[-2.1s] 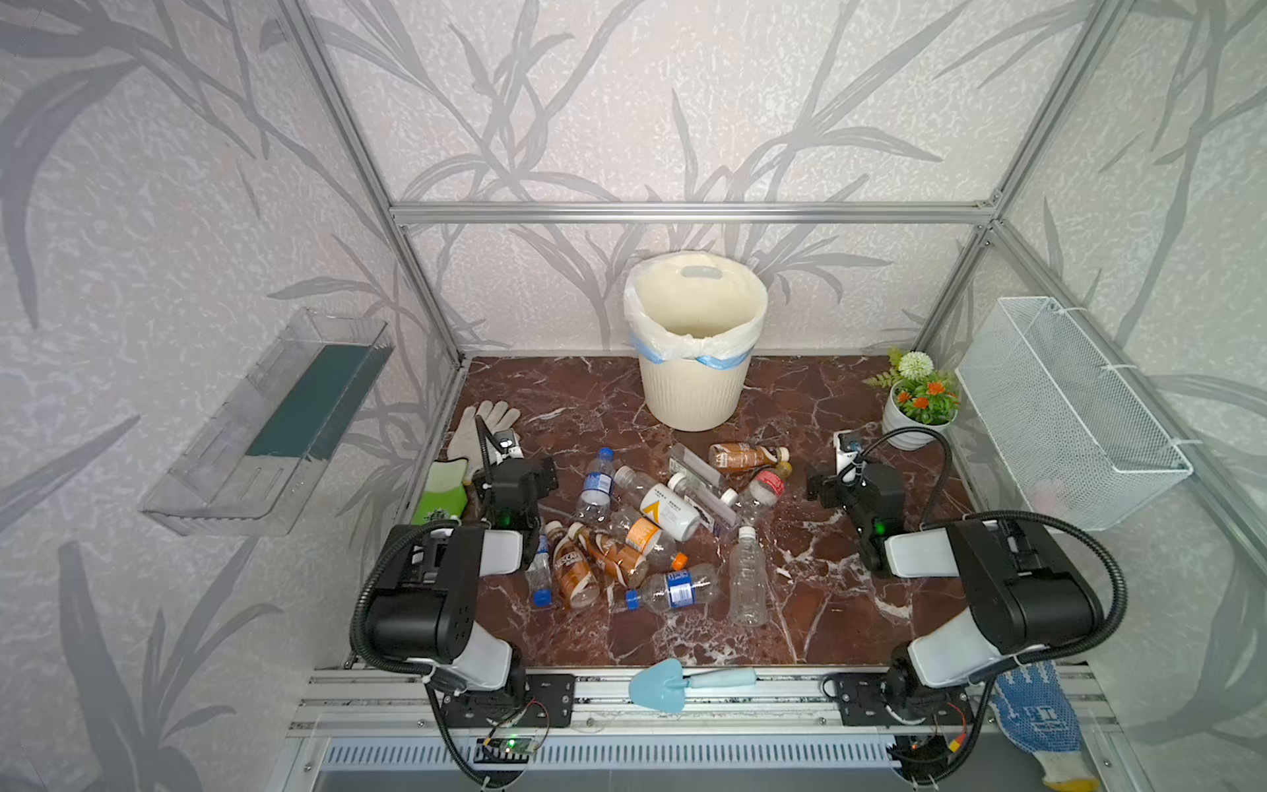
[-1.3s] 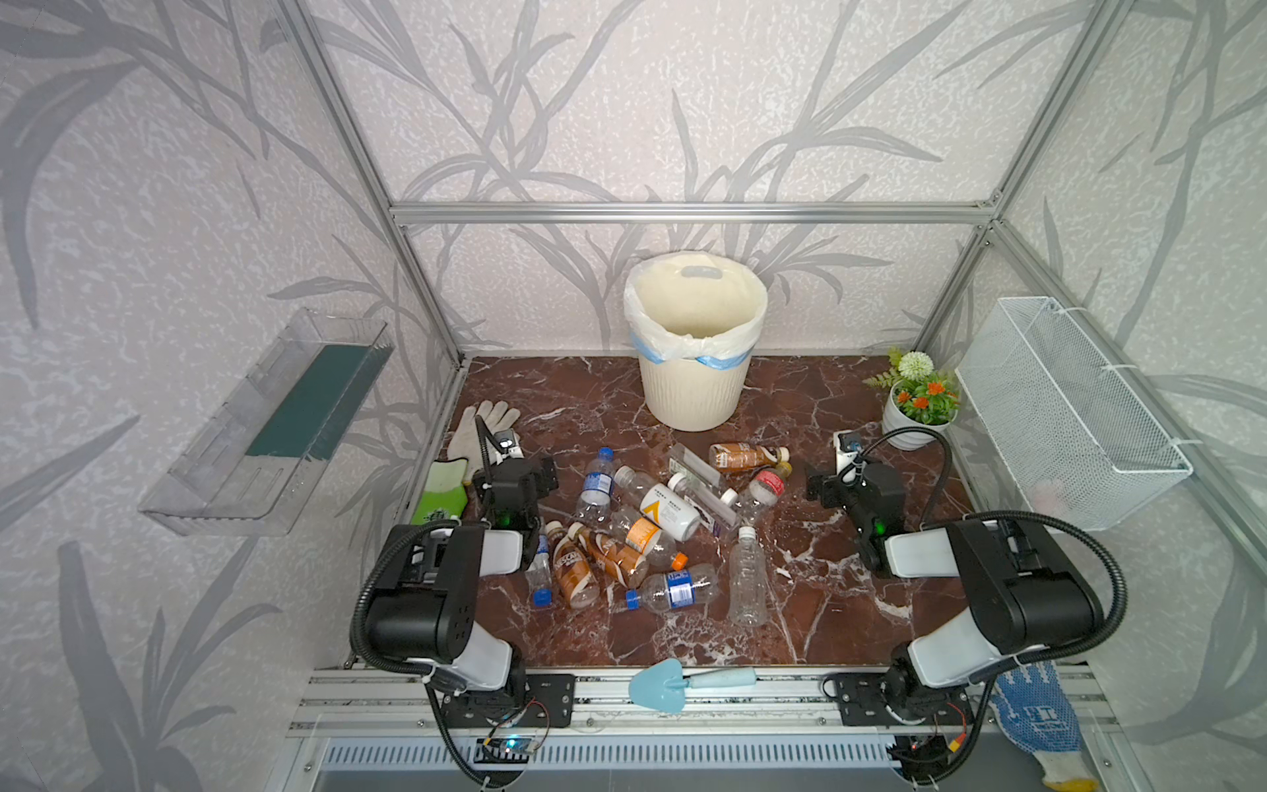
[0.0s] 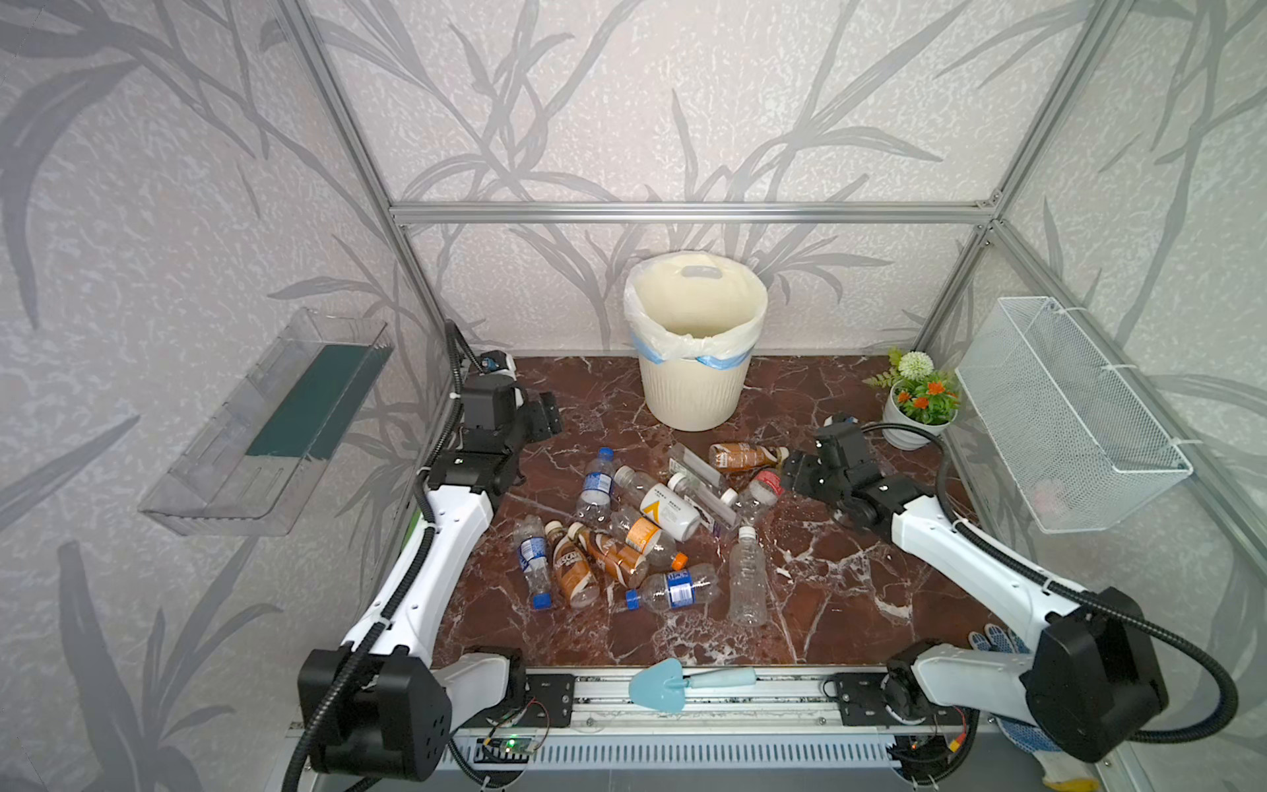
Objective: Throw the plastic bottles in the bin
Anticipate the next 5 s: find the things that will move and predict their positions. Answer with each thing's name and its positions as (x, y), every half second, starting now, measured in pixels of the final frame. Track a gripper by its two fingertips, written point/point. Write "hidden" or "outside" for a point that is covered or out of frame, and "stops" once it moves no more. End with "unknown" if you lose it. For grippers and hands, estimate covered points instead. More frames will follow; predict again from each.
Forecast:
red-label bottle with yellow cap: (762, 491) (762, 491) (764, 493) hidden hidden (796, 440) (822, 303) hidden (684, 332) stops
robot's left gripper: (511, 409)/(555, 399) (541, 435)/(580, 426) (535, 437)/(574, 427) (533, 440)/(573, 429) (531, 442)/(571, 430) (506, 455)/(547, 437) (495, 506)/(533, 480) (506, 525)/(542, 499) (515, 532)/(549, 505) (518, 550)/(550, 524) (523, 558)/(547, 540)
robot's right gripper: (784, 464)/(823, 478) (764, 485)/(797, 508) (750, 485)/(781, 507) (757, 486)/(783, 503) (763, 485)/(788, 496) (782, 452)/(808, 452) (794, 322)/(825, 310) (708, 351)/(748, 334) (769, 382)/(813, 368) (758, 418)/(798, 410) (759, 424)/(798, 419)

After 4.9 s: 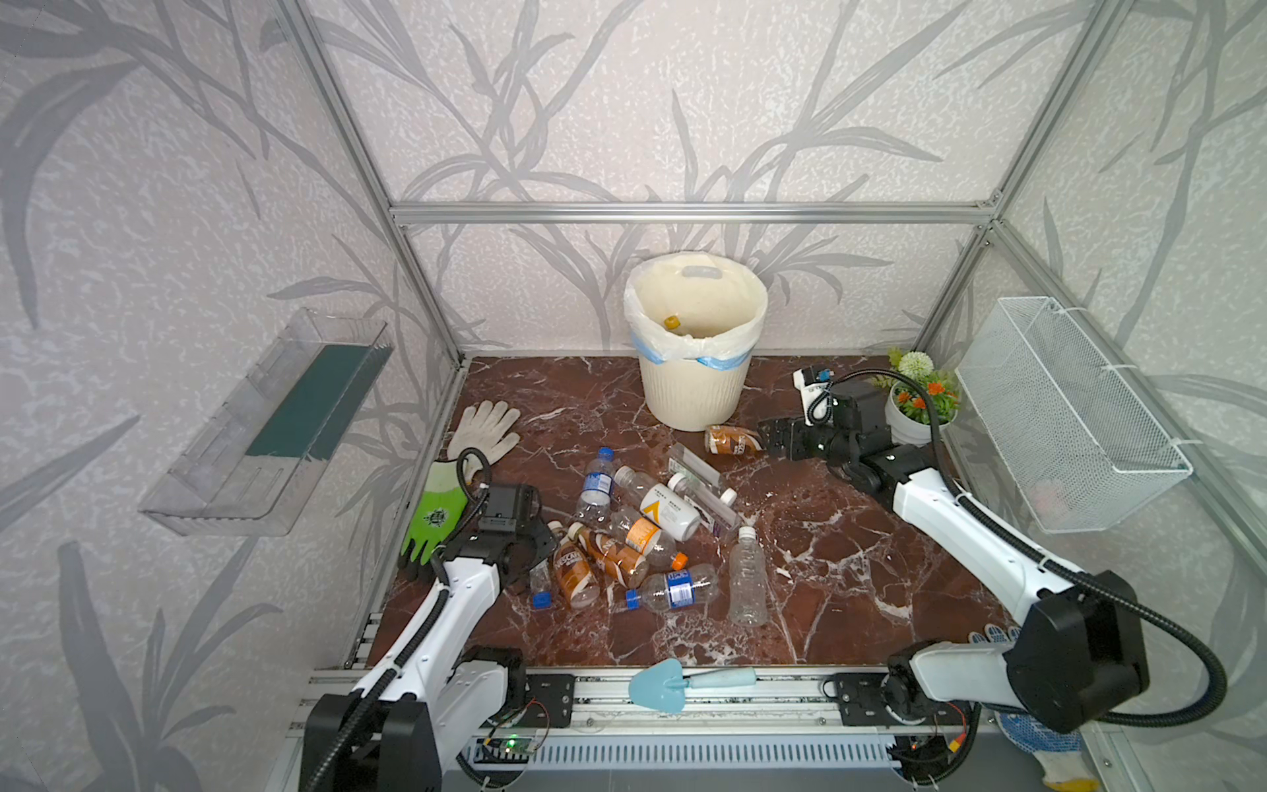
blue-label clear bottle: (538, 562) (541, 558) (533, 556) (531, 521) (529, 378) (610, 361) (618, 370) stops
robot's left gripper: (522, 559)/(548, 538) (526, 553)/(542, 541) (519, 550)/(530, 542) (518, 510)/(529, 503) (521, 383)/(536, 381) (620, 198)/(640, 203) (519, 313)/(553, 302) (563, 358)/(587, 340) (593, 365)/(617, 340) (605, 387)/(627, 356) (621, 378)/(640, 349)
robot's right gripper: (758, 426)/(797, 420) (758, 427)/(797, 424) (759, 426)/(797, 423) (760, 434)/(798, 431) (761, 437)/(799, 434) (760, 431)/(797, 430) (759, 441)/(796, 440) (758, 444)/(796, 444) (754, 452)/(792, 453) stops

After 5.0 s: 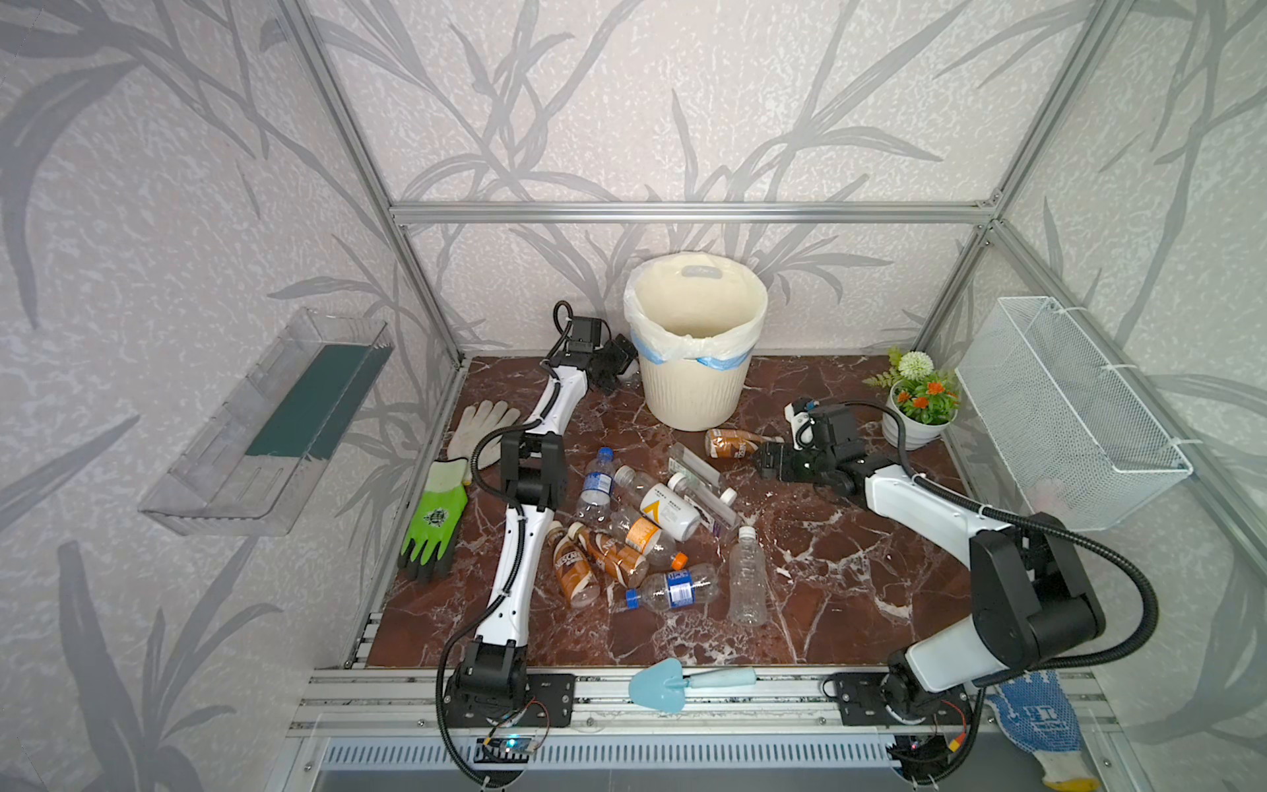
blue-label clear bottle: (626, 366) (626, 366) (624, 364) (617, 373) (616, 374) (616, 374) (612, 376) (599, 376) (565, 366) (548, 333) (683, 230)
robot's left gripper: (622, 378)/(640, 350) (623, 375)/(636, 360) (603, 386)/(615, 376) (587, 379)/(615, 364) (600, 384)/(634, 377) (599, 383)/(633, 376) (603, 385)/(629, 380) (597, 395)/(618, 391) (559, 392)/(585, 388) (522, 325)/(556, 333) (643, 240)/(690, 247)

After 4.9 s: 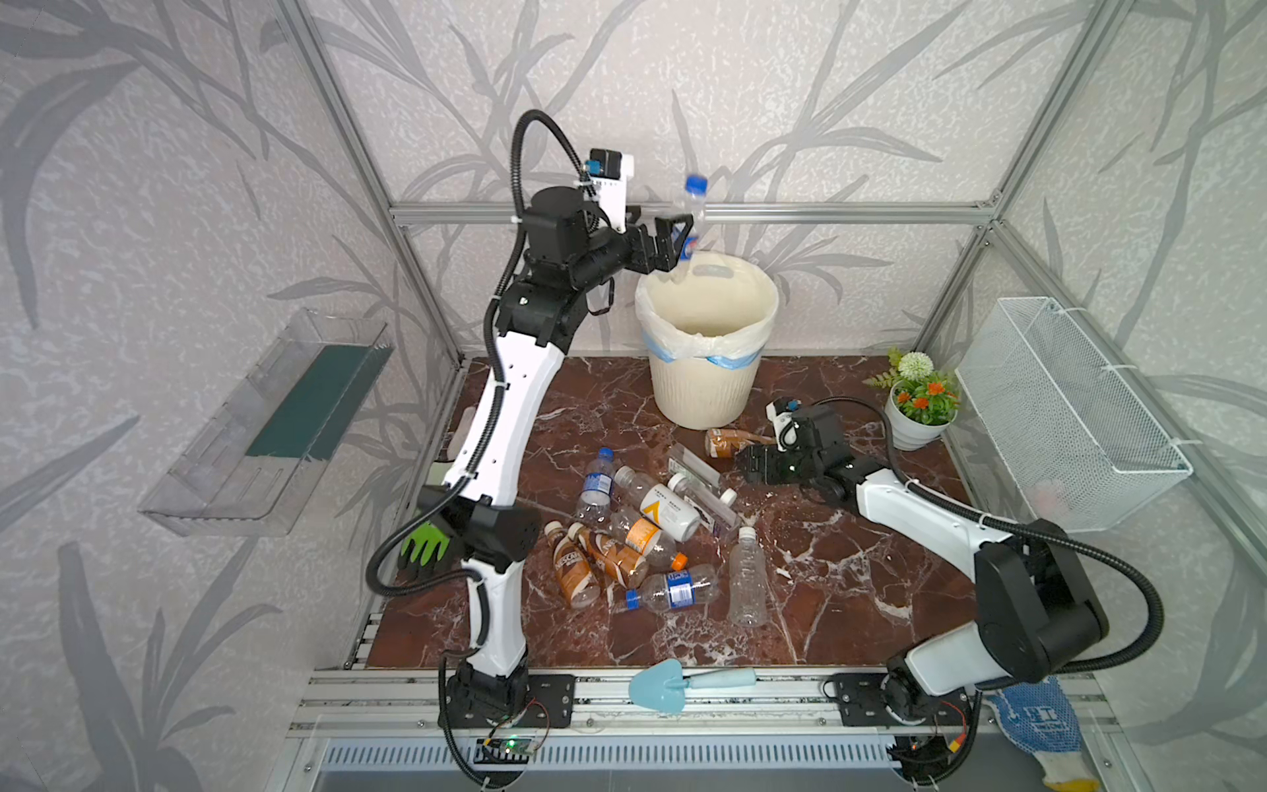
brown coffee bottle: (740, 444) (740, 444) (739, 442) (734, 438) (736, 433) (764, 413) (793, 392) (815, 352) (715, 290) (655, 253) hidden
robot's left gripper: (640, 208)/(689, 218) (546, 283)/(608, 291) (508, 408)/(564, 408) (513, 402)/(567, 402) (516, 401)/(569, 401) (517, 401)/(569, 401) (526, 404)/(576, 404) (531, 405)/(579, 404) (532, 404)/(579, 403) (548, 420)/(594, 416) (527, 444)/(574, 429)
robot's right gripper: (736, 459)/(773, 456) (742, 461)/(782, 450) (740, 480)/(763, 445) (729, 462)/(744, 429) (731, 452)/(741, 431) (738, 462)/(748, 446) (748, 433)/(769, 419) (831, 370)/(866, 354) (744, 248)/(796, 229) (825, 335)/(882, 319) (778, 420)/(820, 413)

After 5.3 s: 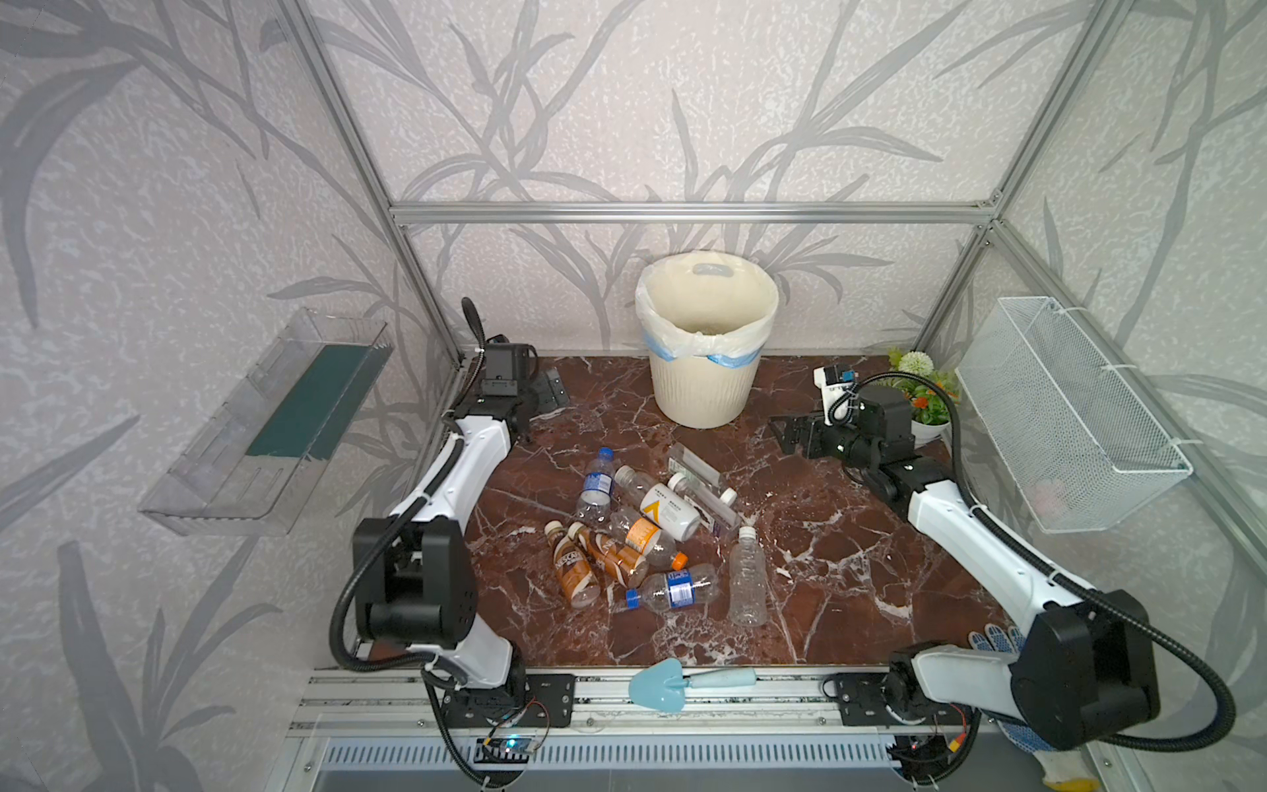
brown coffee bottle: hidden hidden hidden (503, 388) (508, 374) (533, 341) (597, 286) (677, 196) hidden hidden hidden
robot's left gripper: (512, 402)/(557, 384) (463, 370)/(505, 353) (481, 394)/(516, 376) (489, 394)/(510, 384) (499, 374)/(517, 367) (539, 359)/(558, 353) (573, 295)/(598, 300) (660, 249)/(706, 254) (495, 318)/(563, 318) (522, 420)/(573, 417) (531, 423)/(579, 419)
robot's right gripper: (770, 420)/(809, 414) (764, 425)/(801, 423) (757, 427)/(790, 427) (755, 429)/(787, 430) (755, 433)/(785, 434) (761, 444)/(794, 443) (755, 449)/(787, 447) (749, 464)/(781, 461) (727, 475)/(759, 461) (710, 510)/(729, 488) (707, 534)/(720, 515)

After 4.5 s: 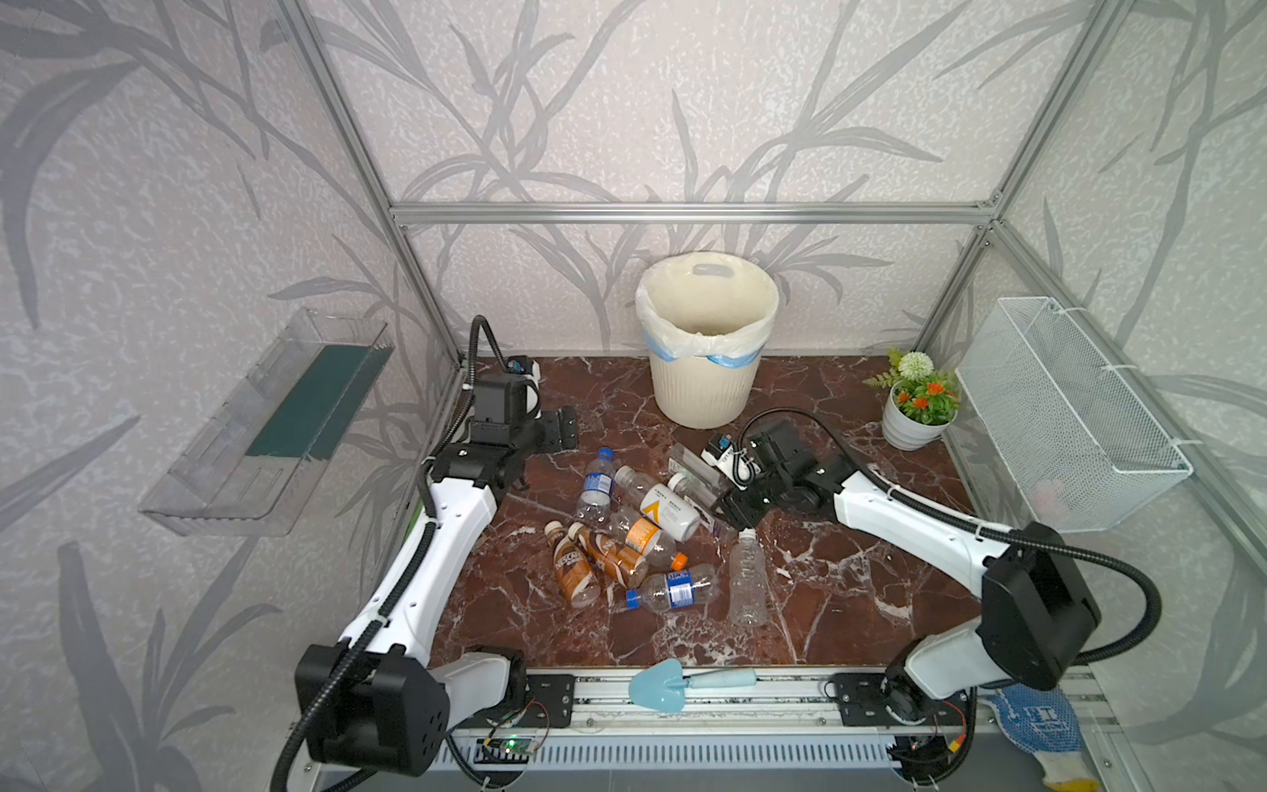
clear square bottle with white cap: (705, 503) (700, 505) (695, 507) (715, 471) (746, 424) (751, 330) (744, 279) hidden hidden hidden hidden
clear Pepsi bottle: (675, 590) (678, 604) (681, 618) stops
robot's left gripper: (523, 419)/(574, 416) (531, 423)/(579, 419) (530, 423)/(579, 419) (530, 424)/(578, 419) (530, 425)/(578, 419) (529, 423)/(577, 416) (535, 430)/(582, 422) (557, 472)/(602, 464) (566, 484)/(606, 478) (569, 497)/(606, 493) (574, 495)/(599, 493)
robot's right gripper: (711, 512)/(729, 491) (706, 533)/(719, 515) (706, 530)/(721, 511) (710, 511)/(722, 497) (750, 456)/(769, 442) (798, 257)/(828, 246) (748, 333)/(795, 314) (792, 410)/(838, 400) (790, 416)/(834, 409) stops

